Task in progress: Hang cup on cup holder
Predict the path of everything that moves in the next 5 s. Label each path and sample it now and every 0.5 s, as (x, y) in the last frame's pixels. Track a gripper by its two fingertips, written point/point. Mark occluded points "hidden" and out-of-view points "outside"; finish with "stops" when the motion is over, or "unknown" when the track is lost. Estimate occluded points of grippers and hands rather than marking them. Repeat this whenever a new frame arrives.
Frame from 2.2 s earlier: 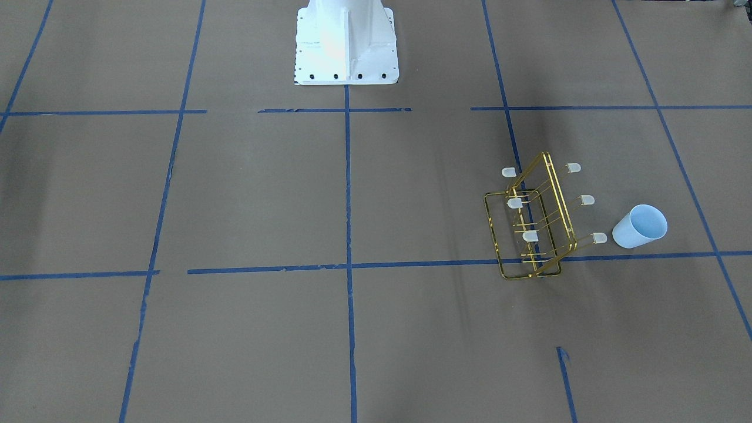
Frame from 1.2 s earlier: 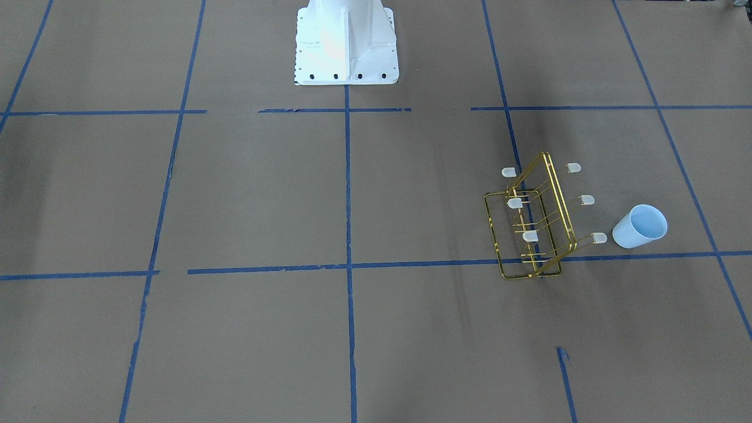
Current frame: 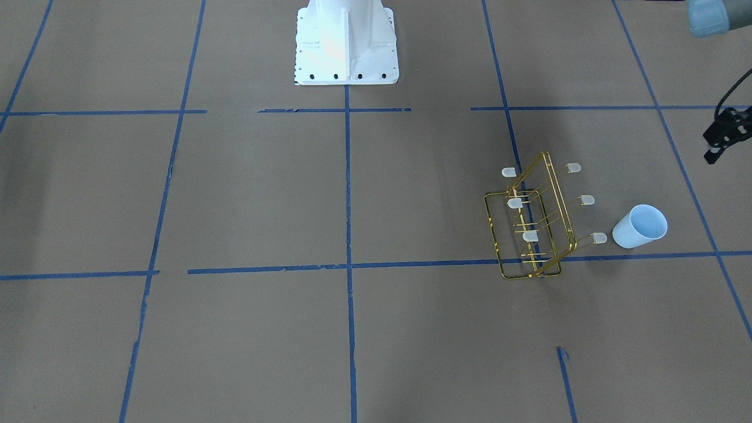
robot's left gripper: outside/(709, 159) (697, 166)/(654, 173) (660, 174)/(624, 186) (661, 188)/(629, 200) (658, 192)/(625, 204) (657, 196)/(622, 208) (657, 207)/(623, 220) (653, 218)/(621, 232) stops

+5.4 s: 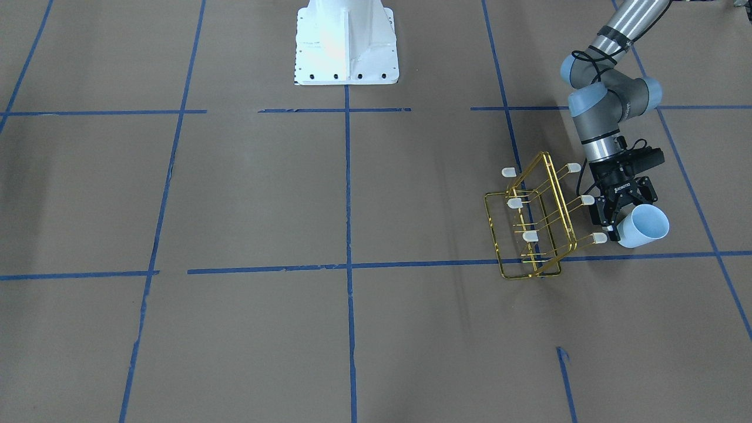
light blue cup: (643, 227) (647, 228) (653, 228) (692, 204) (712, 158) (704, 141) (692, 129) (686, 123) (669, 132) (650, 145) (628, 157)
robot's left gripper: (650, 225)/(618, 239) (657, 227)/(626, 242) (660, 235)/(638, 246) (694, 217)/(673, 223) (716, 173)/(698, 170) (694, 147)/(702, 132) (666, 144)/(700, 129) (656, 131)/(705, 125) (649, 137)/(698, 142) (635, 152)/(678, 159) (609, 158)/(647, 165)

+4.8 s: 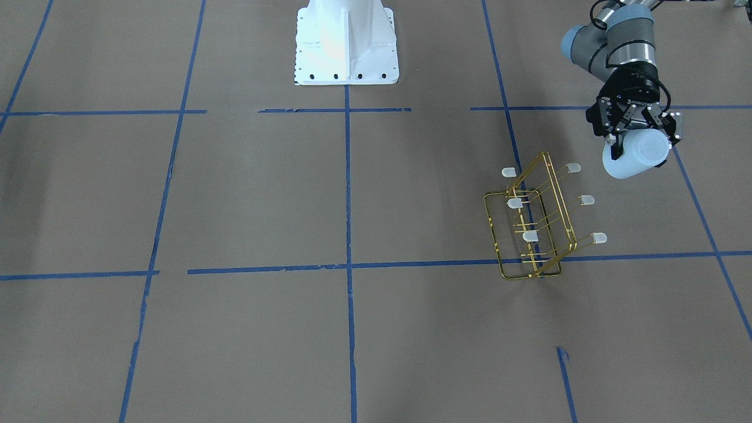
light blue cup: (637, 153) (609, 164) (601, 167) (595, 168) (588, 169) (580, 172) (572, 176) (564, 179) stops
robot's left gripper: (618, 156)/(658, 162) (592, 167)/(629, 173) (579, 171)/(615, 177) (572, 172)/(608, 178) (572, 172)/(607, 178) (570, 171)/(606, 177) (564, 163)/(612, 172) (577, 134)/(630, 143) (599, 124)/(658, 124) (643, 143)/(698, 134) (710, 177)/outside

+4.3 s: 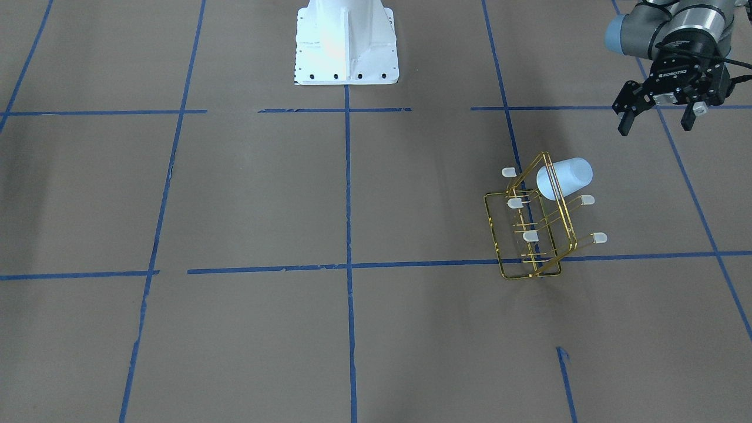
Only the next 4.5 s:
robot's left gripper: (622, 131)/(679, 125) (675, 162)/(724, 153) outside outside outside outside outside outside stops

